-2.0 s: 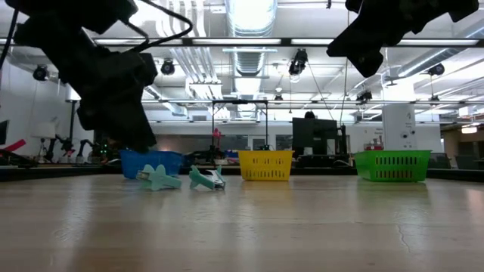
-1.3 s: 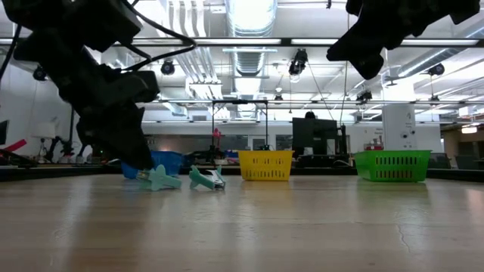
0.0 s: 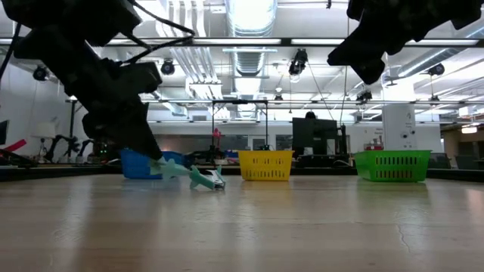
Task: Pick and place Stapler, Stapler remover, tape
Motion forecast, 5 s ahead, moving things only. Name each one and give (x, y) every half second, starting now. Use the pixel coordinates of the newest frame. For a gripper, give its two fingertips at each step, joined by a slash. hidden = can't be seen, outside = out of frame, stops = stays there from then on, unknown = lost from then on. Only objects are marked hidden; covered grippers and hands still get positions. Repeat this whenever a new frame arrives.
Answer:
teal airplane-shaped stapler: (169, 168) (166, 133) (157, 126) (145, 142) hidden hidden hidden hidden hidden hidden hidden
robot's left gripper: (157, 150)/(157, 150) (156, 121)/(156, 121) (147, 111)/(147, 111) (139, 130)/(140, 130) (141, 139)/(143, 140) (156, 125)/(162, 128) (181, 113)/(178, 114) (195, 115)/(193, 116) (204, 140)/(199, 146) (195, 150)/(188, 159) (194, 153)/(186, 162)
robot's right gripper: (329, 61)/(328, 64) (329, 63)/(329, 66) (329, 63)/(329, 66) (329, 64)/(329, 67) (330, 65)/(329, 67) (330, 66)/(329, 68) (330, 66)/(330, 68) (329, 63)/(328, 66) (330, 68)/(330, 70) stops

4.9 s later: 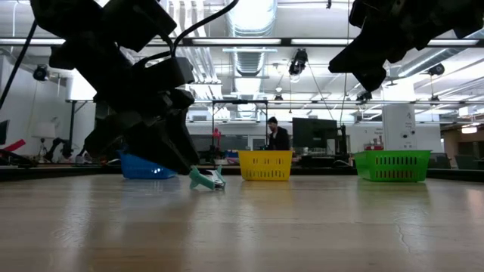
teal airplane-shaped stapler: (207, 179) (208, 178) (222, 179) (223, 180) (223, 179) (208, 157) (184, 121) (161, 112) (148, 131) hidden hidden
robot's left gripper: (194, 153)/(185, 162) (194, 162)/(188, 169) (201, 158)/(198, 162) (209, 156)/(206, 159) (216, 161)/(214, 165) (209, 167)/(209, 167) (190, 112)/(190, 112) (154, 97)/(155, 98) (150, 123)/(151, 123) (151, 130)/(152, 130) (151, 132)/(155, 133)

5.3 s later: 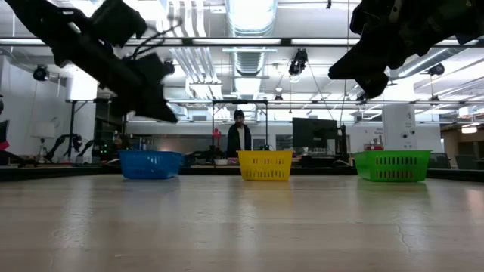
robot's left gripper: (168, 118)/(171, 117) (175, 39)/(175, 39) (137, 40)/(137, 39) (115, 56)/(114, 56) (110, 68)/(109, 67) (112, 94)/(112, 94) stops
robot's right gripper: (330, 76)/(330, 78) (330, 42)/(330, 42) (360, 38)/(360, 38) (381, 50)/(381, 50) (384, 59)/(384, 59) (375, 82)/(375, 82) stops

